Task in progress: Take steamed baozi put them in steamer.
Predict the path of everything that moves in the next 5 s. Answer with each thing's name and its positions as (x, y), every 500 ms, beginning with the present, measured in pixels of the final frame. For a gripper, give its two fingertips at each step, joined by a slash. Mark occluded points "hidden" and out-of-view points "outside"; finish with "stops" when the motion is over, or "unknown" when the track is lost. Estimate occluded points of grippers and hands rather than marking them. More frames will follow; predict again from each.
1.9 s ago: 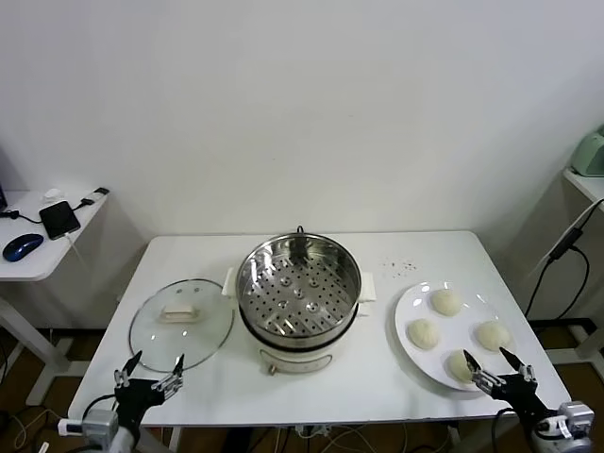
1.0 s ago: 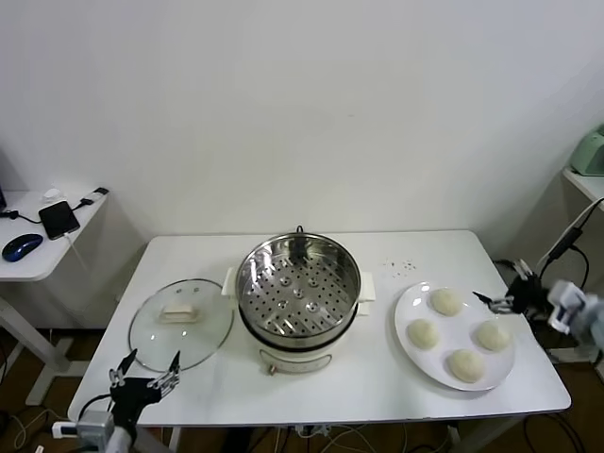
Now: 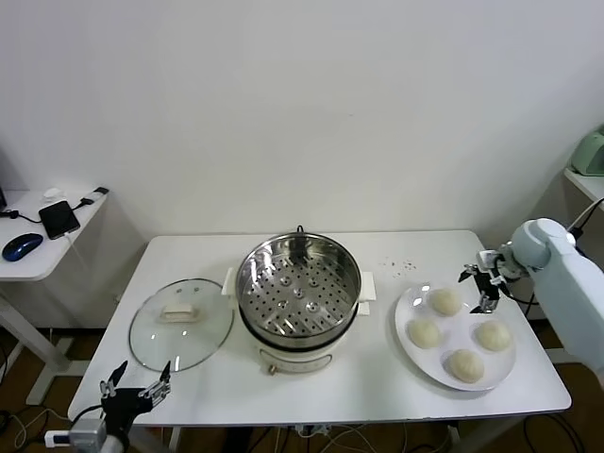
white steamed baozi: (446, 302) (446, 302) (446, 302) (446, 301) (437, 279) (397, 240) (329, 224) (299, 243) (294, 253) (294, 261) (294, 261)
robot's right gripper: (457, 284)/(467, 316) (444, 286)/(453, 316) (443, 289)/(452, 319) (444, 293)/(451, 317) (441, 279)/(447, 298) (382, 225)/(389, 244) (311, 221)/(326, 238) (289, 241)/(310, 251) (285, 255)/(306, 261) (283, 259)/(312, 268) (301, 240)/(335, 251)

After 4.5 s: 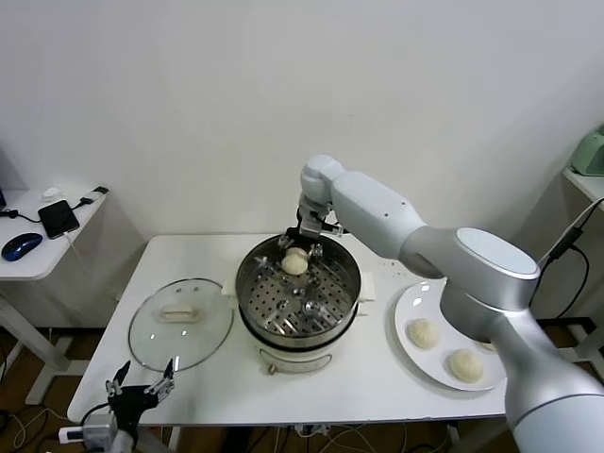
white steamed baozi: (424, 333) (424, 333) (424, 333) (424, 333) (424, 333) (423, 333) (423, 333) (422, 332) (425, 322) (420, 296) (364, 258)
robot's left gripper: (127, 364)/(169, 361) (128, 363)/(170, 361) (135, 359)/(176, 358) (139, 359)/(179, 358) (138, 362)/(178, 361) (139, 364)/(180, 363) (138, 367)/(178, 365) (138, 368)/(179, 366) (140, 368)/(180, 367) (146, 361)/(186, 360) (143, 350)/(183, 349)
robot's right gripper: (284, 260)/(312, 268) (298, 241)/(332, 252) (365, 230)/(392, 257) (415, 267)/(428, 301) (421, 301)/(428, 334) (423, 315)/(431, 347) (417, 319)/(425, 351) (418, 320)/(426, 352) (420, 321)/(426, 344) (417, 289)/(422, 310) (361, 248)/(365, 269)

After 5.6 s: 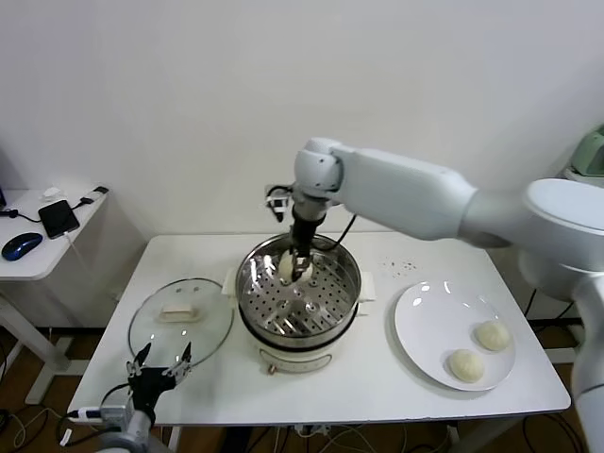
white steamed baozi: (295, 269) (271, 284) (265, 293) stops
white steamed baozi: (465, 365) (465, 365) (465, 365) (465, 365) (465, 365) (465, 365) (465, 365) (465, 365) (465, 364) (464, 360) (447, 322)
robot's left gripper: (148, 346)/(187, 345) (148, 345)/(187, 343) (151, 346)/(190, 344) (153, 347)/(192, 345) (151, 349)/(191, 346) (154, 357)/(194, 354) (158, 360)/(197, 358) (155, 363)/(194, 360) (156, 364)/(195, 361) (157, 364)/(196, 362) (159, 359)/(198, 357)
robot's right gripper: (292, 264)/(294, 285) (270, 278)/(270, 298) (265, 280)/(265, 309) (297, 261)/(300, 293) (407, 270)/(413, 304) (449, 327)/(466, 364) (465, 350)/(483, 387) (460, 350)/(478, 386) (457, 350)/(474, 386) (459, 353)/(471, 378) (452, 323)/(460, 342)

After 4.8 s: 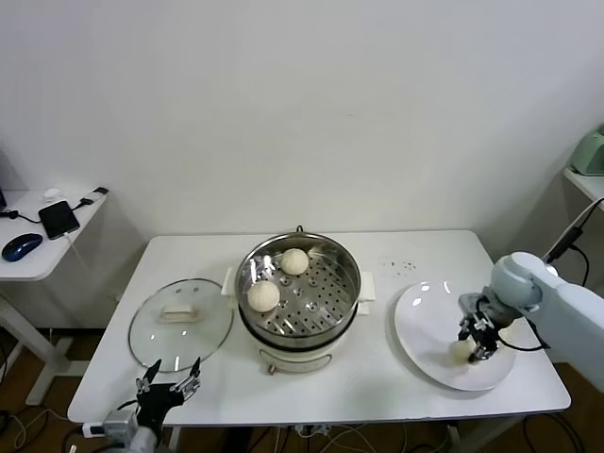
white steamed baozi: (463, 350) (423, 279) (336, 238) (313, 276) (307, 296) (301, 317) stops
robot's left gripper: (158, 362)/(197, 360) (154, 353)/(193, 350) (145, 349)/(185, 345) (146, 347)/(186, 342) (147, 347)/(187, 341) (148, 346)/(187, 340) (151, 345)/(190, 339) (157, 341)/(196, 337) (166, 346)/(204, 342) (159, 353)/(198, 349) (150, 355)/(189, 350)
robot's right gripper: (460, 345)/(468, 365) (417, 274)/(424, 292) (330, 235)/(345, 249) (304, 276)/(325, 282) (292, 311)/(314, 311) (286, 325)/(317, 324) (285, 296)/(324, 300) (366, 243)/(393, 273) (451, 271)/(467, 304) (482, 303)/(497, 336) (486, 316)/(500, 349)

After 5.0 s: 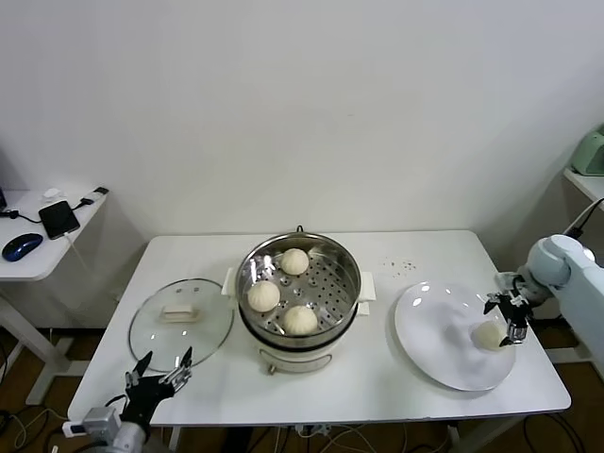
white steamed baozi: (493, 335) (492, 333) (490, 331) (468, 321) (415, 296) (362, 272) (330, 270) (326, 275) (328, 279) stops
robot's left gripper: (150, 355)/(189, 350) (149, 355)/(188, 350) (150, 355)/(188, 350) (152, 352)/(190, 348) (155, 339)/(194, 336) (157, 333)/(196, 331) (154, 330)/(193, 326) (154, 329)/(193, 326) (155, 331)/(194, 327) (148, 329)/(187, 323) (138, 329)/(177, 318)
robot's right gripper: (486, 316)/(500, 349) (483, 321)/(497, 354) (486, 325)/(498, 353) (483, 317)/(490, 338) (443, 271)/(448, 292) (367, 253)/(369, 275) (330, 267)/(331, 287) (327, 268)/(327, 288) (330, 268)/(330, 295) (330, 249)/(327, 281) (345, 198)/(327, 227)

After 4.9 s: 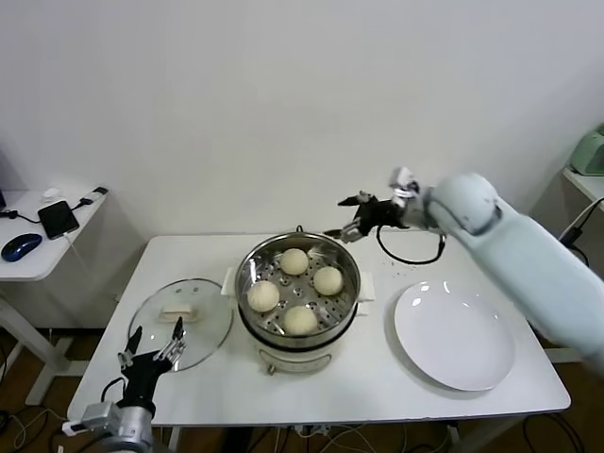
glass lid with cream handle: (181, 325) (181, 325) (181, 325) (181, 325) (181, 325) (181, 325) (181, 325) (181, 324) (182, 320) (181, 319) (169, 318)
robot's left gripper: (139, 329)/(178, 319) (128, 324)/(170, 316) (118, 315)/(163, 316) (116, 298)/(144, 317) (150, 291)/(161, 315) (170, 293)/(175, 318) (169, 290)/(173, 315) (168, 285)/(172, 309) (165, 281)/(171, 304) (169, 287)/(172, 298) (162, 294)/(163, 297)
robot's right gripper: (340, 211)/(326, 240) (404, 183)/(374, 197) (440, 263)/(409, 264) (447, 291)/(416, 289) (448, 302)/(417, 300) (449, 308)/(418, 306) (449, 310)/(418, 308) (447, 312)/(417, 309) stops

